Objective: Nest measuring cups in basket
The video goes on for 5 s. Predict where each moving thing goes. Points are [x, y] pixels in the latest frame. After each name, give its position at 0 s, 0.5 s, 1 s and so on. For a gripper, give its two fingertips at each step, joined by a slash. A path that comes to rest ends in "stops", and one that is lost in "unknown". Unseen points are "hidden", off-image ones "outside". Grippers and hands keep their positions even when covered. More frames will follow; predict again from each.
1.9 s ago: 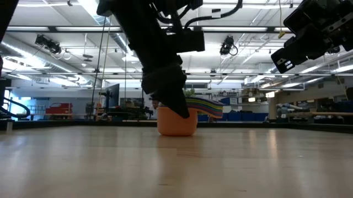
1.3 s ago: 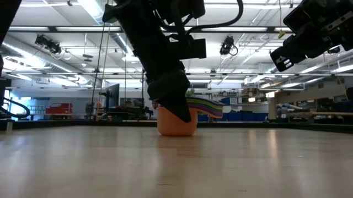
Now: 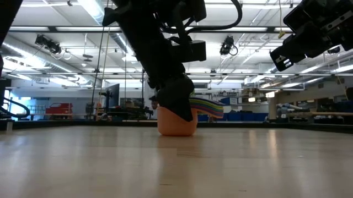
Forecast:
robot's left gripper: [183, 104]/[191, 119] [182, 105]/[192, 118] [184, 104]/[195, 116] [183, 89]/[194, 105] [182, 94]/[192, 114] [183, 100]/[193, 120] [183, 107]/[194, 125] [183, 107]/[194, 125] [184, 108]/[193, 123] [186, 110]/[192, 121] [185, 108]/[191, 118]

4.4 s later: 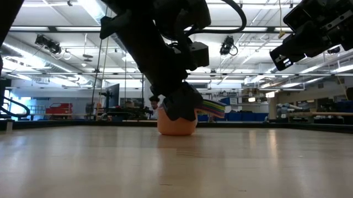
stack of colorful measuring cups: [185, 115] [184, 114] [184, 114] [184, 115] [184, 113] [184, 111] [181, 101] [180, 97] [161, 79] [143, 61] [110, 44]
robot's left gripper: [186, 110]/[192, 121] [185, 108]/[191, 118] [185, 109]/[191, 117] [186, 111]/[190, 119] [187, 110]/[190, 116] [187, 106]/[190, 111] [184, 97]/[186, 102] [184, 92]/[184, 96] [181, 92]/[177, 96] [156, 62]/[151, 63] [124, 40]/[116, 38]
robot's right gripper: [277, 50]/[276, 51] [277, 50]/[276, 51] [277, 50]/[276, 50] [277, 50]/[276, 50] [277, 50]/[276, 50] [276, 49]/[275, 49] [275, 46]/[274, 47] [272, 35]/[271, 36] [299, 17]/[297, 18] [300, 15]/[298, 16] [302, 13]/[300, 14]

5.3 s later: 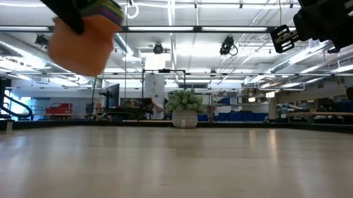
stack of colorful measuring cups: [85, 36] [27, 23] hidden hidden hidden hidden hidden hidden hidden hidden hidden
robot's left gripper: [95, 36]/[85, 33] [36, 15]/[18, 9] outside outside outside outside outside outside outside outside outside
robot's right gripper: [303, 12]/[301, 14] [302, 10]/[300, 11] [299, 1]/[297, 2] [280, 14]/[278, 15] [275, 16]/[274, 17] stops

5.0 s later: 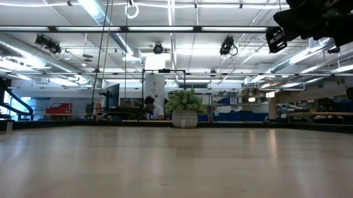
robot's right gripper: [275, 17]/[274, 18] [275, 17]/[274, 18] [275, 17]/[274, 18] outside outside outside [290, 20]/[289, 21] [293, 10]/[292, 11] [294, 4]/[293, 5] [298, 0]/[296, 1] outside

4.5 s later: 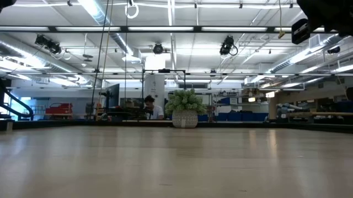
robot's left gripper: outside outside outside outside outside outside outside [56, 9]/outside [51, 19]/[20, 7] [51, 21]/[20, 9] [52, 17]/outside
robot's right gripper: [298, 0]/[296, 1] outside outside outside outside outside outside outside [298, 20]/[297, 20] [294, 38]/[292, 38] [294, 38]/[292, 39]

